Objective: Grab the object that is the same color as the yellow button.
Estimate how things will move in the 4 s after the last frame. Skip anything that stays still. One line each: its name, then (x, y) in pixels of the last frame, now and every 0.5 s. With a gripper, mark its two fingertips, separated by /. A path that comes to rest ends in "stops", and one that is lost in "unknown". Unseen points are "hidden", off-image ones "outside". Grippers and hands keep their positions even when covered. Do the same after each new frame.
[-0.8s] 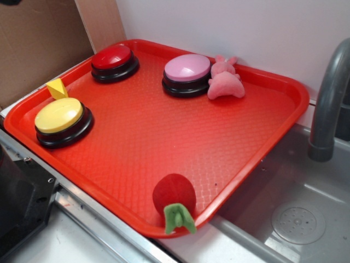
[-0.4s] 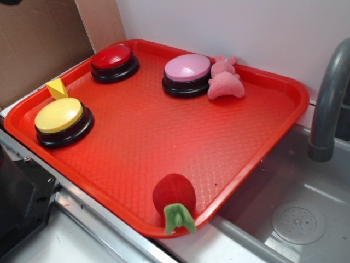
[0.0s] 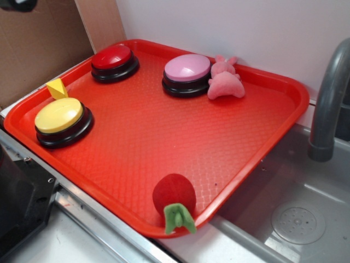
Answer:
yellow triangular block: (57, 89) (57, 89) (57, 89) (58, 89) (60, 89) (62, 89) (67, 77) (73, 61) (79, 45)
robot's right gripper: outside/(29, 12) (14, 21)/(55, 14) (33, 49)/(74, 37) (50, 82)/(87, 72) (52, 100)/(89, 92) (53, 102)/(85, 94) (60, 101)/(78, 96) (62, 84)/(79, 80) (89, 53)/(105, 51)

